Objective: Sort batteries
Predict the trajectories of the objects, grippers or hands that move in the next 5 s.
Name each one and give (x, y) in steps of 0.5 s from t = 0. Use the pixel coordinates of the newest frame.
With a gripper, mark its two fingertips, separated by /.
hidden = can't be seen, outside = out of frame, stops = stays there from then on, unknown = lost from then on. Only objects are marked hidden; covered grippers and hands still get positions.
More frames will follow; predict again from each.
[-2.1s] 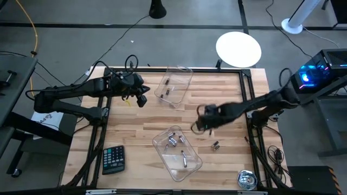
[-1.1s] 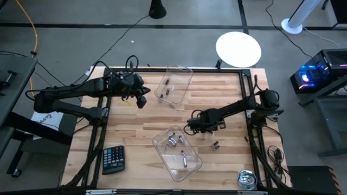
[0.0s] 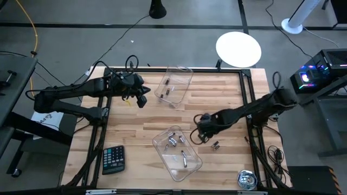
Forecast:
thick dark battery: (215, 144) (215, 144) (215, 144) (215, 144) hidden hidden hidden hidden hidden (184, 81) (185, 81)
robot's right gripper: (207, 132)/(210, 130) (207, 134)/(209, 131) (231, 117)/(234, 116) (218, 123)/(220, 123) (212, 141)/(214, 141) (215, 143)/(216, 140) (215, 145)/(215, 142) (207, 130)/(207, 129) (176, 84)/(178, 82) (187, 106)/(191, 100) (219, 150)/(221, 143)

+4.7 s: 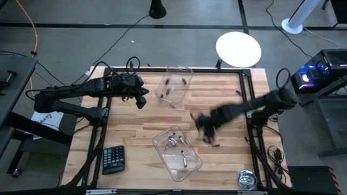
small dark battery: (216, 145) hidden hidden hidden hidden hidden (172, 89) stops
robot's right gripper: (206, 134)/(208, 127) (220, 148)/(222, 141) (217, 146)/(218, 141) (213, 136)/(214, 135) (182, 83)/(182, 83) (181, 90)/(187, 86) (229, 127)/(236, 123) (244, 142)/(249, 136) (247, 144)/(250, 137) (245, 144)/(246, 138) (214, 134)/(214, 133)

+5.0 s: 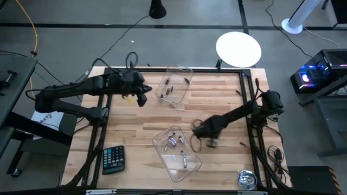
small dark battery: (243, 144) (242, 146) hidden hidden hidden (222, 141) hidden hidden hidden hidden hidden
robot's right gripper: (214, 134)/(214, 133) (229, 146)/(232, 139) (241, 149)/(244, 141) (241, 151)/(242, 148) (209, 126)/(209, 126) (213, 125)/(213, 125) (219, 143)/(226, 140) (219, 142)/(225, 141) (220, 143)/(225, 141) (214, 130)/(219, 132) (213, 127)/(218, 129)

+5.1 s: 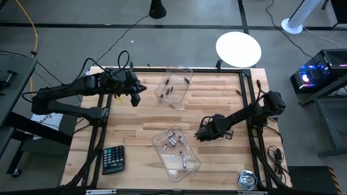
small dark battery: (239, 93) (239, 93) (239, 93) (239, 93) (239, 93) (239, 93) (239, 93) hidden (219, 83) (210, 83) hidden
robot's right gripper: (212, 129)/(218, 131) (210, 128)/(215, 129) (209, 119)/(209, 119) (188, 86)/(188, 86) (188, 79)/(193, 78) (225, 77)/(232, 77) (238, 85)/(239, 85) (242, 96)/(242, 96) (236, 79)/(236, 79) (215, 77)/(215, 77) (201, 79)/(205, 80)

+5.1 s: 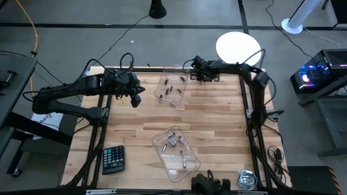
thick dark battery: (182, 79) (176, 81) (174, 83) hidden hidden hidden hidden hidden (178, 82) stops
small dark battery: (179, 91) (179, 90) (179, 90) (179, 90) (179, 90) (179, 90) hidden hidden hidden (188, 90) (188, 90)
clear tray with dark batteries: (172, 85) (171, 84) (171, 84) (171, 84) (171, 84) (171, 84) (172, 84) (177, 85) stops
clear tray with silver batteries: (176, 154) (176, 154) (176, 154) (176, 154) (176, 154) (176, 154) (176, 154) (176, 154) (176, 154) (176, 154) (169, 147)
robot's left gripper: (145, 89)/(145, 89) (143, 91)/(143, 91) (143, 90)/(143, 90) (142, 92)/(142, 92) (139, 111)/(139, 111) (146, 126)/(146, 126) (145, 124)/(145, 124) (145, 123)/(145, 123) (142, 132)/(142, 132) (130, 155)/(130, 155) (135, 147)/(135, 147)
robot's right gripper: (201, 79)/(205, 79) (204, 88)/(206, 88) (204, 76)/(204, 76) (176, 79)/(178, 79) (185, 86)/(188, 83) (178, 84)/(178, 84) (183, 83)/(183, 83) (196, 90)/(196, 90) (198, 106)/(198, 106) (218, 157)/(218, 157) (196, 164)/(196, 164)

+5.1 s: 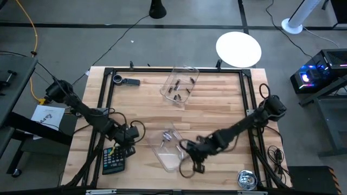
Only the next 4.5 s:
clear tray with dark batteries: (179, 84) (179, 84) (179, 84) (179, 84) (179, 84) (179, 84) (180, 85) (186, 88) (191, 106) (194, 112)
clear tray with silver batteries: (169, 146) (148, 127) (146, 123) (145, 120) (145, 119) (149, 118) (153, 119) stops
robot's left gripper: (135, 145)/(135, 145) (125, 124)/(125, 124) (121, 109)/(121, 109) (126, 120)/(126, 120) (130, 126)/(130, 126) (133, 115)/(133, 115) (139, 121)/(139, 121) (138, 116)/(138, 116) (138, 114)/(138, 114) (141, 112)/(141, 112)
robot's right gripper: (193, 159)/(193, 159) (169, 140)/(169, 140) (171, 126)/(171, 126) (170, 123)/(170, 123) (164, 124)/(164, 124) (166, 119)/(166, 119) (180, 93)/(180, 93) (190, 106)/(190, 106) (189, 127)/(189, 127) (192, 130)/(192, 130)

